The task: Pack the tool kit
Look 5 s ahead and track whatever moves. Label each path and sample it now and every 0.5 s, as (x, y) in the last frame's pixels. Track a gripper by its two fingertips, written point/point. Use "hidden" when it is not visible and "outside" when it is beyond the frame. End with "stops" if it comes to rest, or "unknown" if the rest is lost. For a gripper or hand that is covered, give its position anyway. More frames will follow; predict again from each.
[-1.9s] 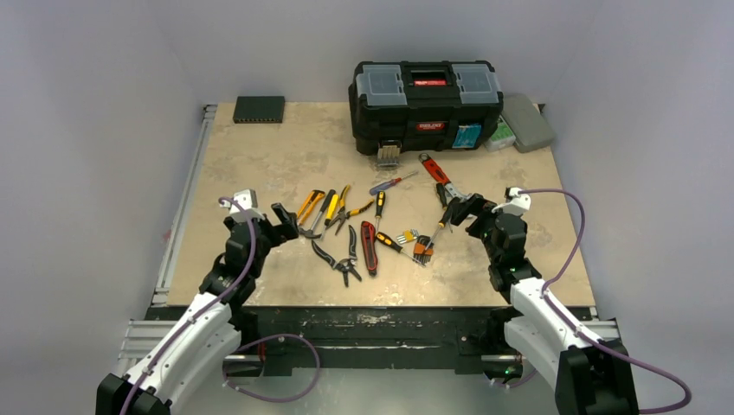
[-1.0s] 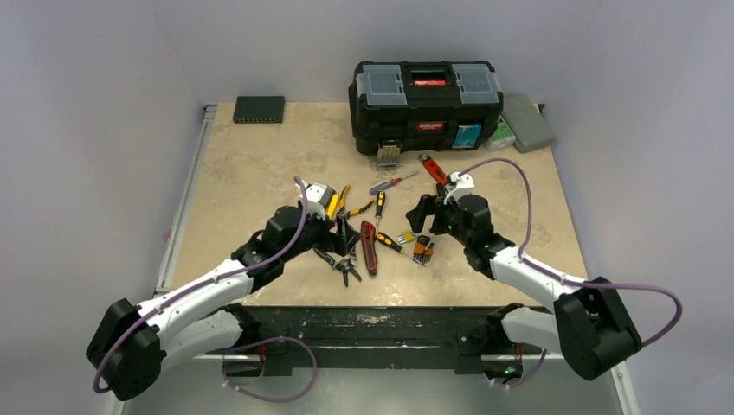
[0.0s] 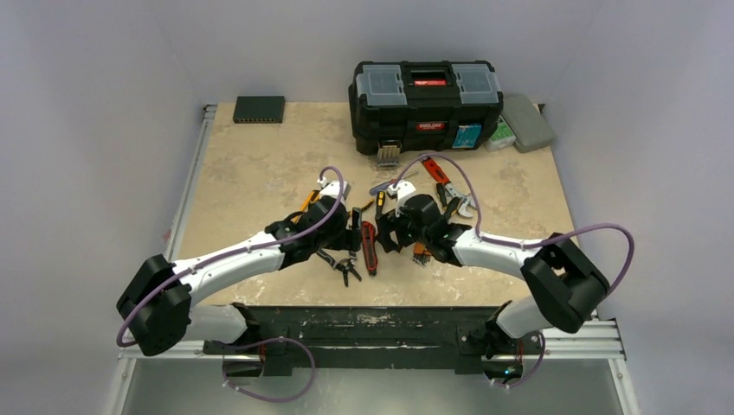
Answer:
red utility knife: (369, 248) (369, 248) (369, 248) (369, 248) (358, 242) (320, 231) stops
black-handled wire stripper: (341, 258) (341, 258) (341, 258) (341, 258) (337, 258) (297, 251) stops
yellow-handled pliers: (350, 210) (350, 210) (350, 210) (350, 210) (348, 210) (317, 198) stops
yellow box cutter: (310, 206) (310, 206) (310, 206) (310, 206) (310, 206) (282, 197) (281, 197) (281, 197) hidden hidden hidden
small yellow and black hammer: hidden hidden (320, 216) (320, 216) (320, 216) (292, 203) stops
yellow and black screwdriver: (378, 214) (378, 214) (378, 214) (378, 214) (378, 214) (378, 214) (378, 214) (378, 214) (378, 214) (407, 216) (456, 220)
large yellow and black screwdriver: (398, 248) (400, 249) (413, 242) (456, 240) (469, 236) (472, 231) (481, 233) (512, 242) (526, 261) (532, 279) (528, 294)
orange hex key set: (422, 250) (422, 250) (425, 250) (436, 250) (436, 250) (436, 250) (436, 250) (436, 250) (436, 250) (436, 250) (442, 255)
small yellow hex key set: hidden hidden (422, 237) (444, 231) (455, 229) (455, 229) (455, 229) hidden (455, 229) stops
robot's left gripper: (334, 232)/(360, 236) (326, 233)/(353, 236) (331, 240)/(359, 245) (348, 236)/(376, 243) (334, 232)/(359, 235) (299, 228)/(323, 225) (323, 205)/(355, 206) (349, 212)/(379, 215) (299, 205)/(331, 201) (287, 219)/(318, 218) (296, 212)/(326, 212)
robot's right gripper: (379, 238)/(401, 226) (382, 237)/(394, 231) (403, 223)/(409, 222) (433, 215)/(438, 215) (447, 207)/(452, 209) (451, 201)/(461, 205) (421, 204)/(444, 208) (405, 238)/(424, 241) (369, 217)/(392, 217) (386, 205)/(396, 206) (451, 215)/(457, 217)

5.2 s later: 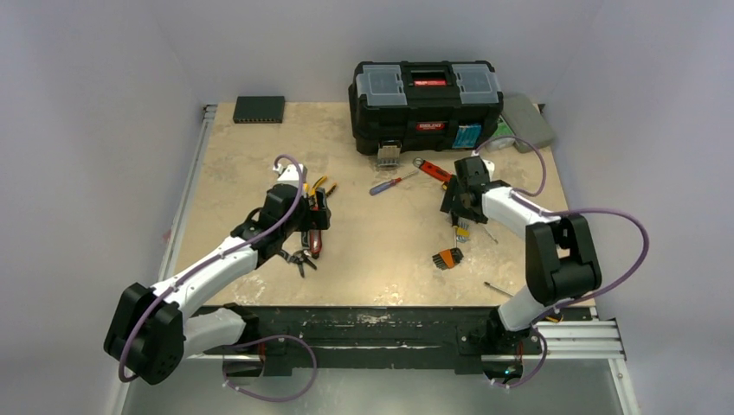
red utility knife: (315, 232) (315, 232) (315, 232) (315, 232) (315, 232) (315, 232) (315, 232) (315, 232) (315, 232) (306, 230) (294, 232)
black-handled wire stripper: (296, 251) (296, 251) (296, 251) (296, 251) (296, 251) (296, 251) (296, 251) (296, 251) (296, 251) (287, 250) (278, 252)
yellow-handled pliers: (317, 196) (317, 196) (317, 196) (317, 196) (317, 196) (317, 196) (317, 196) hidden hidden (304, 193) (301, 191)
yellow box cutter: hidden hidden hidden (281, 197) (281, 197) (281, 197) hidden hidden (281, 197) (271, 195) (262, 191)
blue and red screwdriver: (392, 182) (392, 182) (392, 182) (392, 182) (394, 183) (417, 193) (449, 206) (463, 211) (468, 214) stops
yellow and black screwdriver: (478, 222) (478, 222) (478, 222) hidden hidden (478, 222) (482, 224) (488, 228) (493, 232) stops
large yellow and black screwdriver: (525, 300) (529, 310) (530, 315) (531, 318) (531, 318) (531, 318) (531, 318) hidden hidden hidden hidden
yellow and black screwdriver: (454, 221) (454, 221) (454, 221) (454, 221) hidden (454, 221) (461, 223) (470, 226) (478, 228) stops
small yellow hex key set: (462, 232) (462, 232) (462, 232) hidden hidden (462, 232) (467, 233) (475, 236) (482, 240) stops
robot's left gripper: (298, 212)/(328, 212) (300, 210)/(330, 211) (301, 208)/(330, 210) (284, 210)/(315, 208) (281, 210)/(313, 206) (280, 211)/(312, 208) (282, 211)/(314, 209) (293, 215)/(324, 216) (320, 216)/(347, 220) (319, 219)/(345, 219) (295, 220)/(320, 213)
robot's right gripper: (449, 210)/(471, 217) (449, 177)/(479, 189) (414, 177)/(442, 192) (382, 173)/(403, 192) (381, 176)/(398, 193) (413, 201)/(417, 203) (445, 214)/(450, 215) (465, 216)/(471, 218) (460, 205)/(482, 212) (454, 195)/(479, 203) (453, 200)/(478, 207)

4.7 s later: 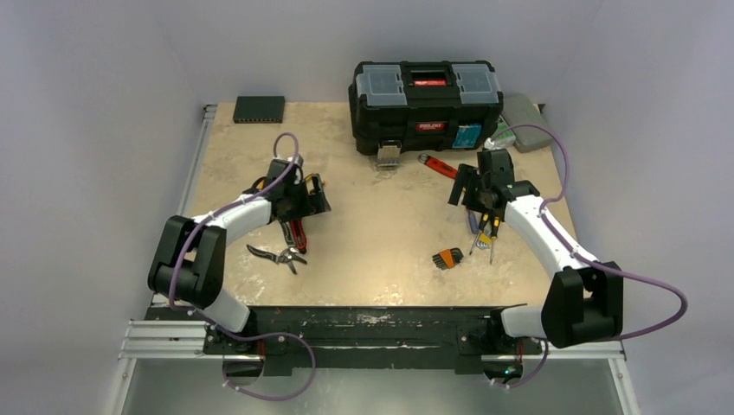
black toolbox: (425, 108) (425, 108) (425, 108) (425, 108) (425, 108) (425, 108) (425, 108) (425, 108) (424, 110) (418, 117) (407, 127)
robot's left gripper: (303, 215)/(328, 209) (309, 217)/(335, 215) (330, 198)/(355, 195) (310, 193)/(333, 183) (313, 190)/(336, 180) (333, 138)/(358, 129) (353, 105)/(377, 97) (358, 91)/(380, 84) (359, 101)/(377, 94) (361, 120)/(382, 117) (354, 146)/(376, 145)
robot's right gripper: (453, 200)/(478, 207) (452, 199)/(477, 206) (451, 191)/(475, 199) (453, 191)/(478, 200) (450, 181)/(478, 193) (472, 127)/(499, 144) (493, 100)/(511, 123) (488, 88)/(506, 107) (472, 80)/(492, 93) (463, 82)/(484, 91) (444, 85)/(466, 89)

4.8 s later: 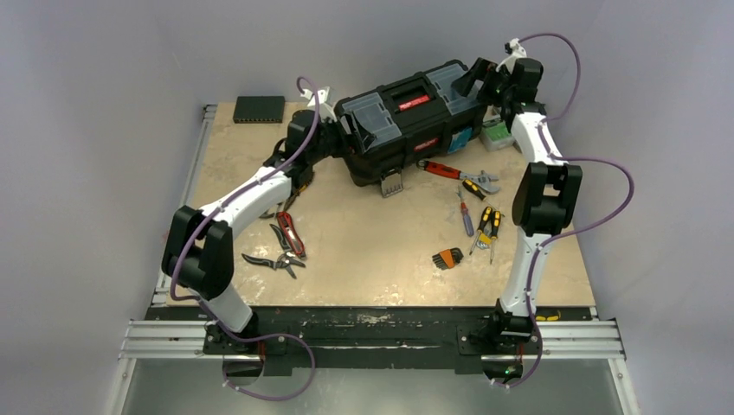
black toolbox: (411, 123) (398, 135) (392, 147) (377, 173) (346, 204) (335, 218) (335, 218) (335, 218) (335, 216) (346, 198) (360, 176)
robot's left gripper: (355, 138)/(376, 136) (347, 164)/(369, 164) (351, 186)/(373, 189) (397, 226)/(416, 237) (387, 192)/(411, 207) (309, 171)/(343, 175) (263, 202)/(301, 201) (256, 220)/(293, 218) (291, 220)/(321, 219) (309, 198)/(335, 195) (323, 174)/(347, 171)
robot's right gripper: (449, 84)/(471, 90) (426, 89)/(448, 90) (411, 93)/(432, 89) (393, 101)/(412, 91) (354, 148)/(368, 143) (381, 131)/(404, 132) (371, 179)/(396, 181) (347, 207)/(374, 212) (348, 204)/(374, 213) (364, 181)/(387, 191) (376, 144)/(398, 157)

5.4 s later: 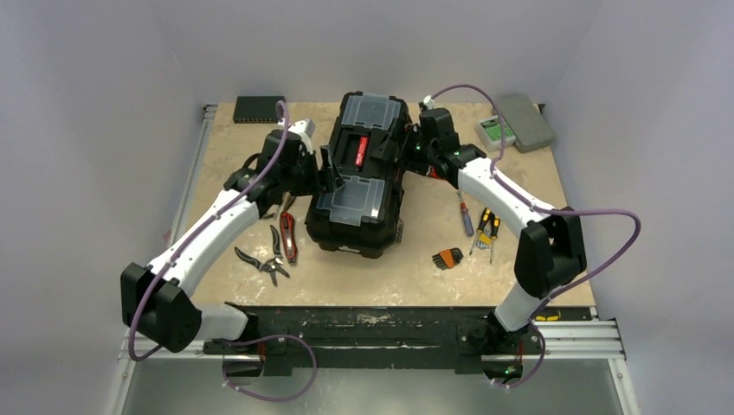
robot's left gripper: (319, 185)/(343, 182) (308, 209)/(331, 208) (295, 200)/(327, 201) (315, 163)/(347, 163) (306, 158)/(338, 157) (317, 161)/(344, 158) (319, 163)/(346, 160) (319, 163)/(346, 160) (320, 164)/(346, 161) (322, 162)/(346, 160) (317, 155)/(341, 153)
robot's right gripper: (372, 156)/(395, 166) (363, 185)/(387, 190) (372, 187)/(398, 193) (395, 160)/(416, 168) (401, 158)/(420, 166) (407, 160)/(413, 174) (406, 155)/(407, 169) (405, 156)/(406, 170) (397, 152)/(397, 167) (397, 153)/(397, 166) (392, 149)/(398, 163)

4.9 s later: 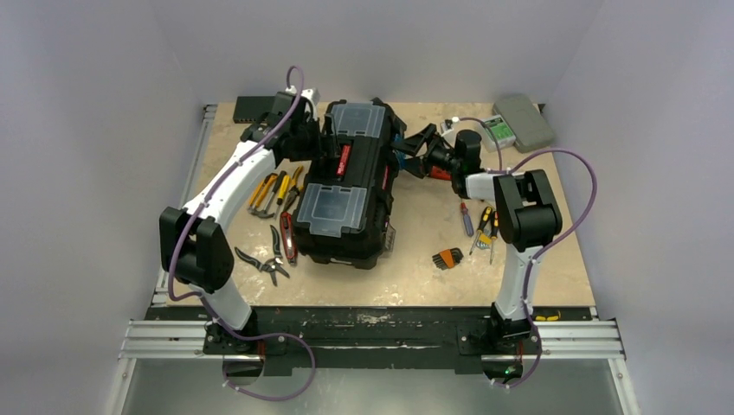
robot's right gripper: (393, 148)/(397, 162) (397, 149)/(406, 163) (399, 152)/(411, 167) (406, 144)/(413, 159) (421, 152)/(436, 169) (429, 151)/(448, 165) (427, 156)/(446, 169) (420, 160)/(438, 172) (391, 163)/(408, 171) (386, 171)/(399, 181) (388, 164)/(395, 176)

